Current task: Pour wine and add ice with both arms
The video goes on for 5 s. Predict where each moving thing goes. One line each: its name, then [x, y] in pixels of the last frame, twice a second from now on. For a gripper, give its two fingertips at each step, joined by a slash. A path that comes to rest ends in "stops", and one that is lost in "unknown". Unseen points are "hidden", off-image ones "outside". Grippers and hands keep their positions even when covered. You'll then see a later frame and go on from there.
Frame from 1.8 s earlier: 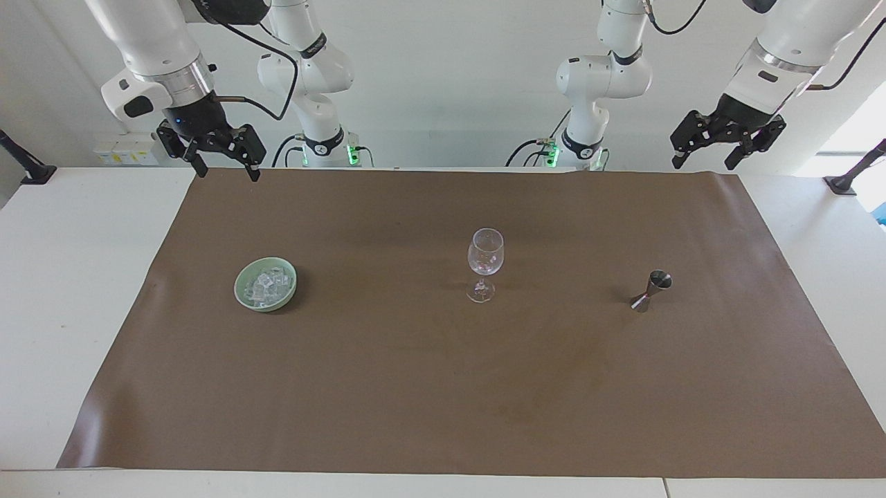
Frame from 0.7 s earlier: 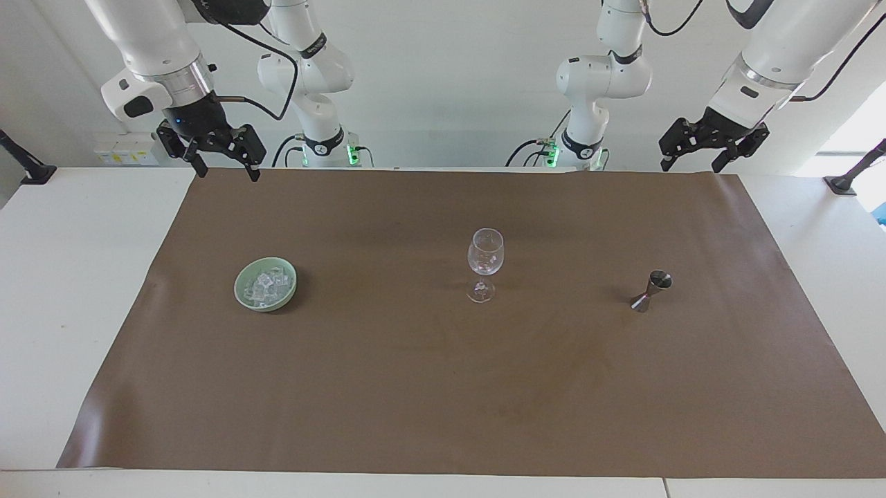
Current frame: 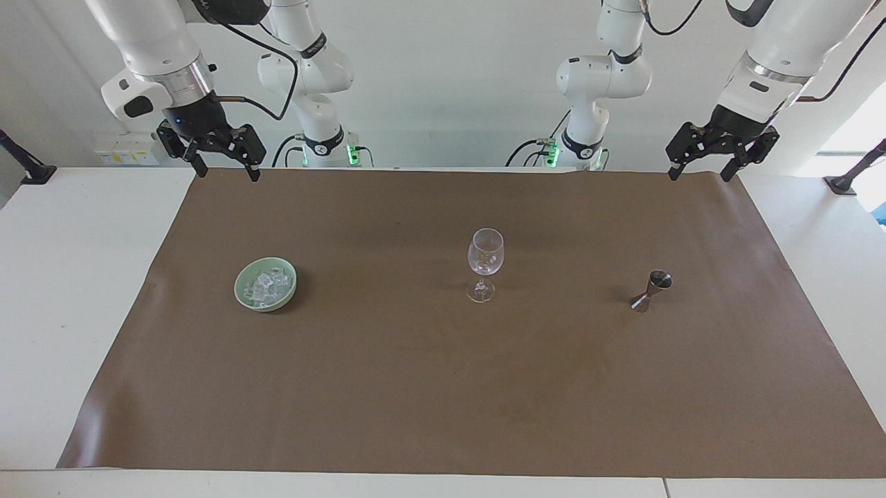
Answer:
robot's left gripper: [675, 177]/[724, 177] [684, 178]/[733, 178] [692, 185]/[739, 184] [695, 189]/[742, 188] [700, 191]/[745, 190] [704, 198]/[749, 198] [705, 203]/[750, 202] [702, 218]/[746, 217] [722, 245]/[767, 240] [719, 268]/[762, 262] [724, 279]/[764, 272]

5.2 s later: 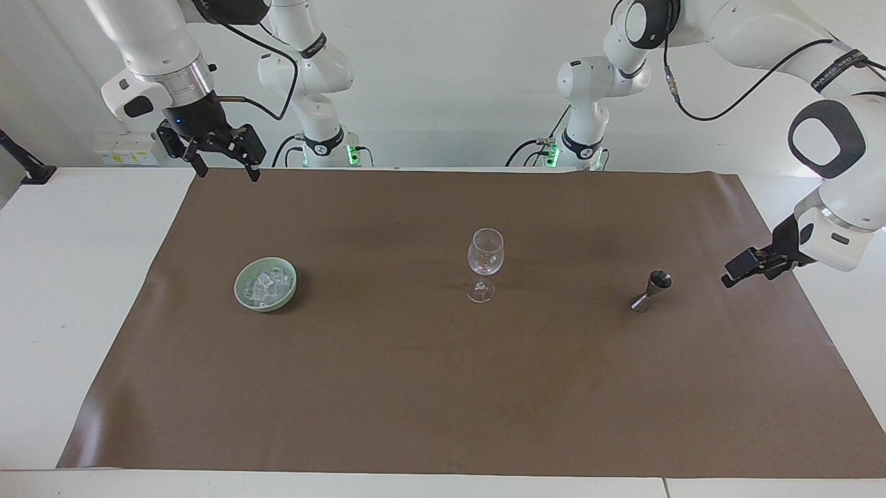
robot's left gripper: [728, 283]/[767, 275] [742, 295]/[771, 284] [739, 294]/[754, 276] [719, 289]/[724, 266] [707, 283]/[703, 260] [712, 282]/[701, 258] [712, 285]/[698, 260] [710, 285]/[696, 260] [706, 287]/[690, 262] [708, 291]/[688, 266] [713, 298]/[689, 273]

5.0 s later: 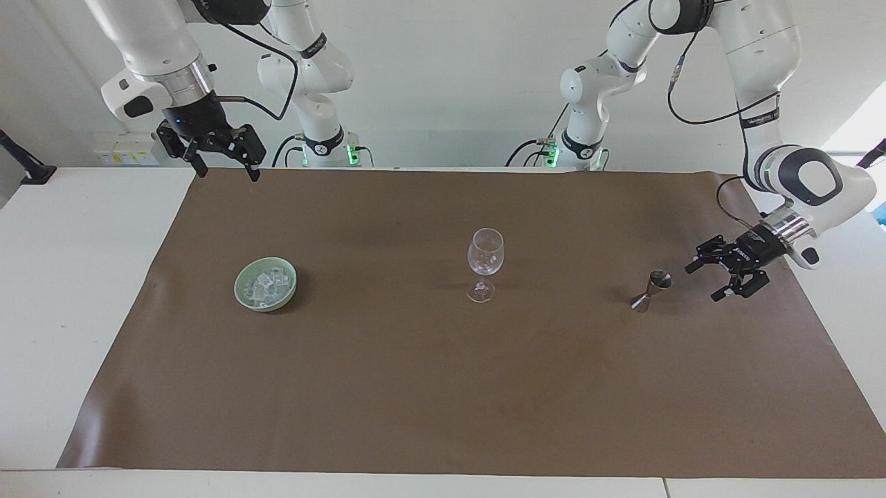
robot's left gripper: [714, 298]/[689, 273] [714, 307]/[684, 281] [710, 309]/[678, 284] [695, 307]/[664, 282] [687, 305]/[654, 281] [678, 304]/[643, 281] [670, 302]/[636, 280] [669, 304]/[634, 283] [668, 305]/[634, 286] [658, 303]/[650, 298] [660, 303]/[651, 299]

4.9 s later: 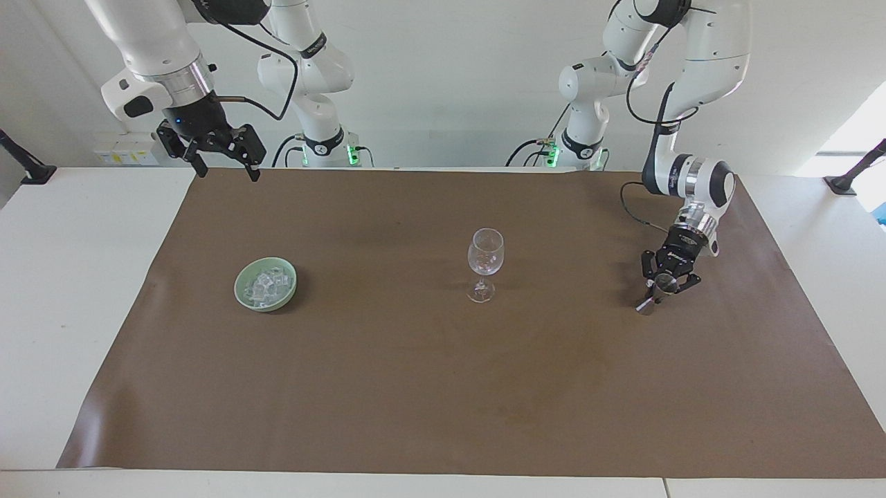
metal jigger: [656, 292] [660, 289] [638, 277] [618, 262] [592, 244] [560, 232] [539, 228] [524, 233] [515, 237] [517, 248] [519, 252]
robot's left gripper: [659, 303]/[651, 298] [663, 300]/[654, 296] [639, 288]/[630, 283] [621, 272]/[612, 266] [592, 254]/[584, 247] [562, 242]/[555, 234] [543, 240]/[537, 233] [525, 242]/[521, 236] [516, 247]/[512, 242] [517, 256]/[514, 252] [519, 259]/[517, 257]

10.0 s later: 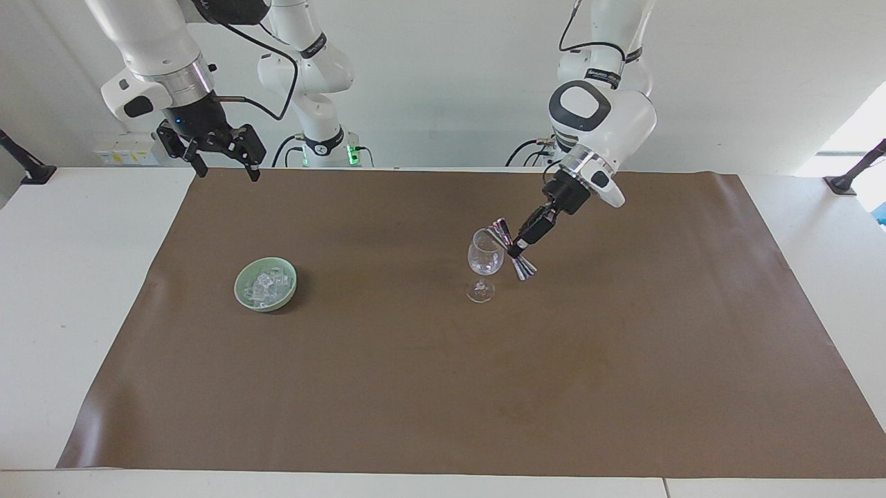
metal jigger: [514, 249] [540, 248] [574, 238] [610, 228] [638, 248] [658, 268] [659, 277] [656, 282] [650, 283] [645, 280] [644, 278]
robot's left gripper: [512, 256]/[511, 255] [542, 257]/[538, 253] [579, 248]/[573, 242] [610, 240]/[604, 233] [637, 259]/[631, 252] [657, 279]/[651, 272] [656, 287]/[650, 279] [653, 291]/[647, 284] [649, 292]/[644, 285] [645, 291]/[637, 280] [661, 298]/[638, 266]
robot's right gripper: [205, 173]/[254, 177] [205, 173]/[254, 177] [205, 173]/[254, 177] [205, 173]/[254, 177] [205, 173]/[254, 177] [205, 173]/[254, 177] [215, 194]/[262, 197] [223, 211]/[270, 209] [223, 235]/[268, 231] [231, 268]/[274, 262] [249, 278]/[279, 272]

